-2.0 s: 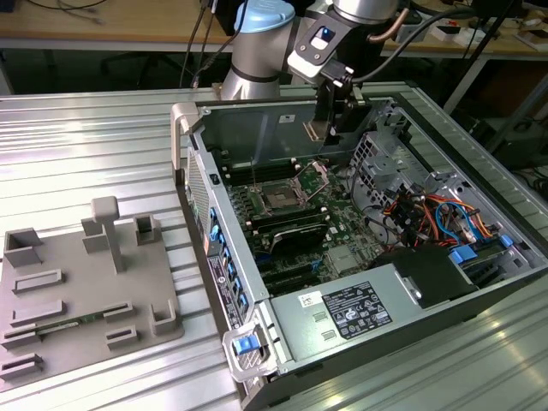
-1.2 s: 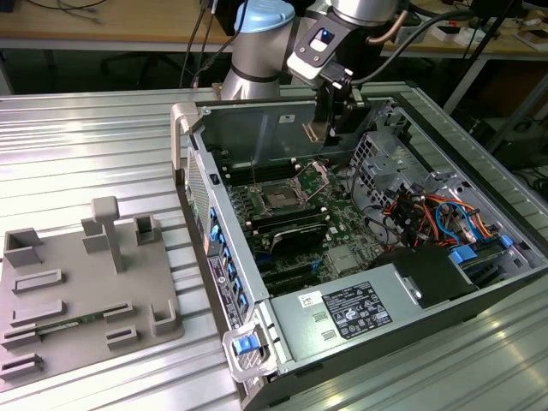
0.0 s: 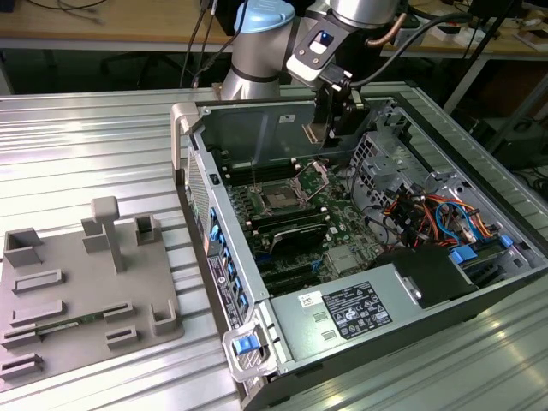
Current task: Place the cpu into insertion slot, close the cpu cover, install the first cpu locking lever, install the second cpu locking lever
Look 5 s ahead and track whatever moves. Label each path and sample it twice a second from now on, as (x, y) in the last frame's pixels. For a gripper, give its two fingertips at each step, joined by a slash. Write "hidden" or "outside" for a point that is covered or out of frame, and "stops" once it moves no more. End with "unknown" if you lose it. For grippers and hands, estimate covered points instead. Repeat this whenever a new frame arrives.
square cpu chip: (321, 132) (320, 132) (319, 135) (317, 140) (316, 143) (315, 145) (314, 146) (312, 148) (311, 149) stops
gripper: (330, 142)/(320, 123) (330, 143)/(320, 123) (329, 145)/(319, 125) (327, 150)/(317, 130) (325, 153)/(316, 133) (325, 155)/(315, 135) (322, 157)/(313, 137) (320, 158)/(310, 138) (320, 159)/(310, 139) stops

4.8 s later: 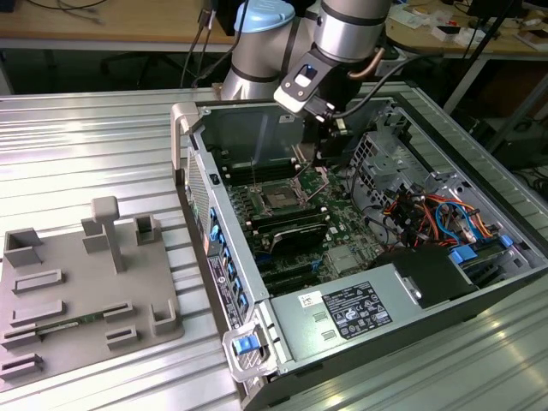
square cpu chip: (310, 152) (308, 154) (307, 156) (305, 158) (305, 159) (304, 160) (303, 161) stops
gripper: (319, 161)/(310, 141) (317, 163)/(308, 144) (316, 165)/(306, 146) (315, 166)/(305, 147) (314, 167)/(304, 148) (313, 169)/(304, 149) (313, 170)/(303, 151) stops

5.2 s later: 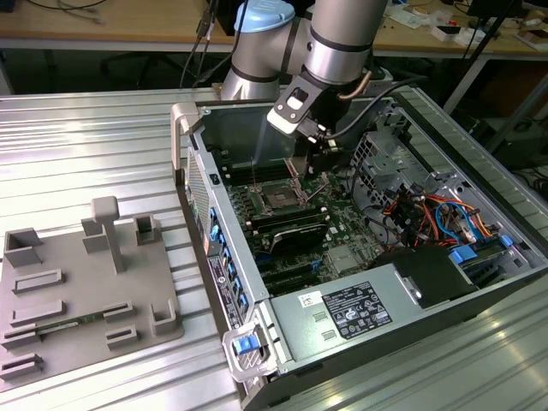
square cpu chip: (302, 165) (302, 166) (302, 166) (302, 166) (300, 167) (299, 169) (297, 171) (295, 174) (291, 178) (287, 182) (284, 186)
gripper: (311, 174)/(301, 155) (311, 174)/(301, 155) (310, 175)/(301, 155) (310, 175)/(301, 155) (311, 175)/(301, 155) (310, 175)/(300, 156) (308, 177)/(297, 158) (303, 179)/(292, 161) (298, 184)/(288, 166) (295, 188)/(285, 170) (292, 191)/(282, 173)

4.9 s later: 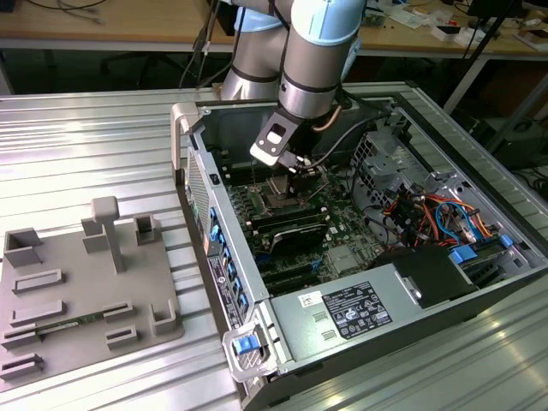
square cpu chip: (284, 185) (282, 189) (281, 191) (280, 193) stops
gripper: (293, 191)/(282, 173) (290, 193)/(280, 175) (288, 198)/(279, 180) (288, 199)/(279, 181) (288, 199)/(279, 181) stops

